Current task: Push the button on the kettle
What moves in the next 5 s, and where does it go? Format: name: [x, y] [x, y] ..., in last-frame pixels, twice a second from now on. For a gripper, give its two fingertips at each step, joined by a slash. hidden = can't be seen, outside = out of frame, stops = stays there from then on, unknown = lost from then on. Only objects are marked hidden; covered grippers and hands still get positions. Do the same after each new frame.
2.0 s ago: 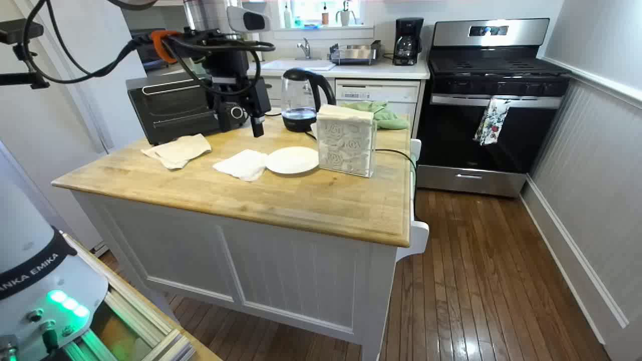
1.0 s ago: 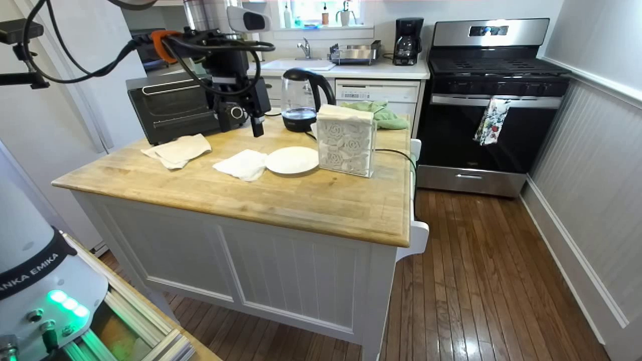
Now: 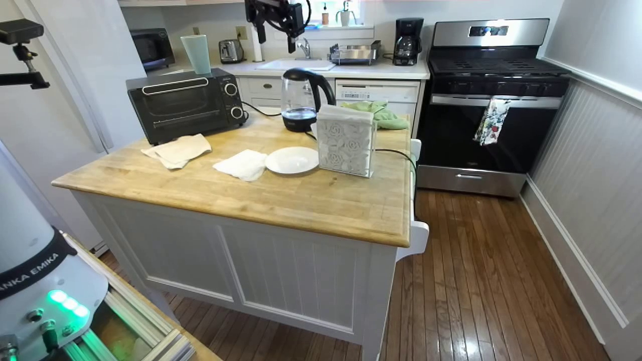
gripper: [292, 52]/[265, 43] [316, 56]/[294, 43] [315, 55]/[293, 42] [319, 57]/[298, 44] [323, 63]/[313, 55] [323, 66]/[322, 66] [324, 71]/[324, 71] [325, 74]/[325, 74] [322, 75]/[322, 75] stops

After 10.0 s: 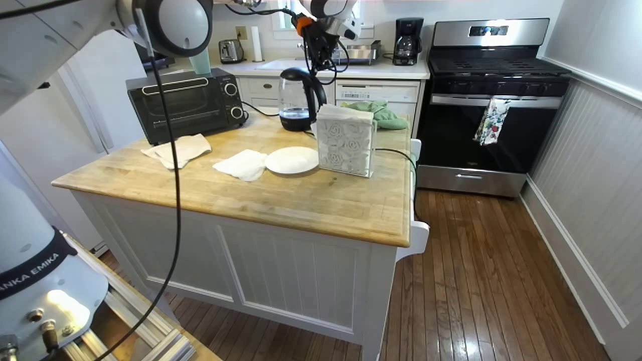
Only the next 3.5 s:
gripper: [313, 76]/[313, 75] [313, 77]/[313, 77] [306, 78]/[305, 78] [281, 81]/[281, 81] [278, 99]/[278, 99] [298, 101]/[297, 101] [315, 86]/[315, 85] [340, 53]/[329, 43]

